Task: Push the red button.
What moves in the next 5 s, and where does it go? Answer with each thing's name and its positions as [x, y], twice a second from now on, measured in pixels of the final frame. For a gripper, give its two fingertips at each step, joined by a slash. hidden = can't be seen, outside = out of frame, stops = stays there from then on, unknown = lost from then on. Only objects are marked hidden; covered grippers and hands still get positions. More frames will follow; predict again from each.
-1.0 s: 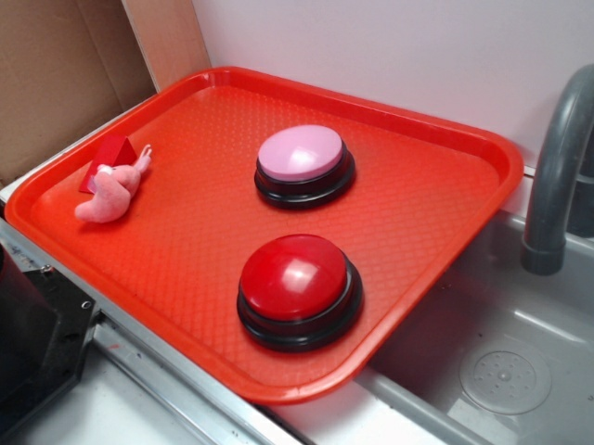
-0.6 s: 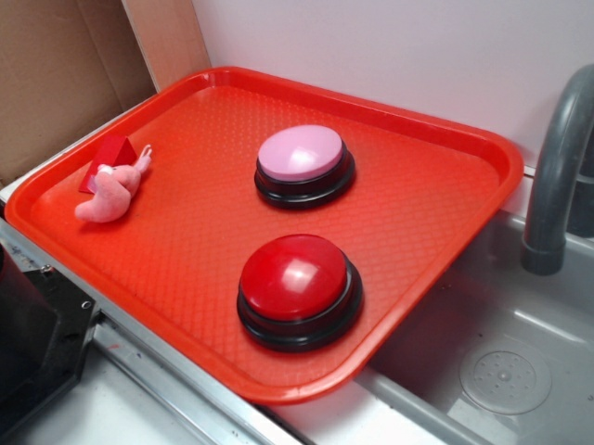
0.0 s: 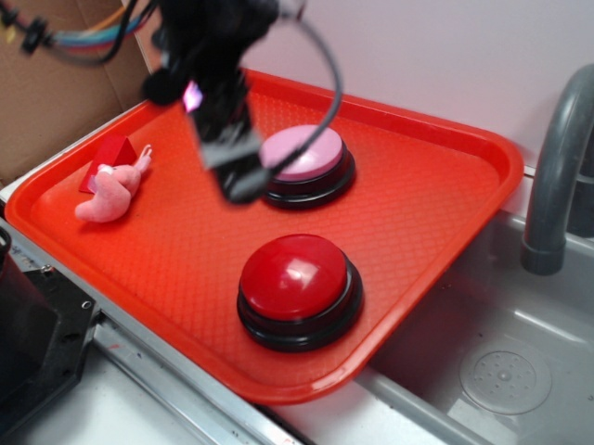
robot's right gripper: [209, 118]/[240, 178] [219, 164]/[247, 228] [226, 188]/[254, 250] [245, 244]/[272, 301] [269, 253]/[301, 312] [217, 194]/[245, 252] [163, 130]/[196, 186] [142, 119]/[177, 161] [132, 107]/[169, 145] [121, 96]/[159, 134] [104, 75]/[138, 117]

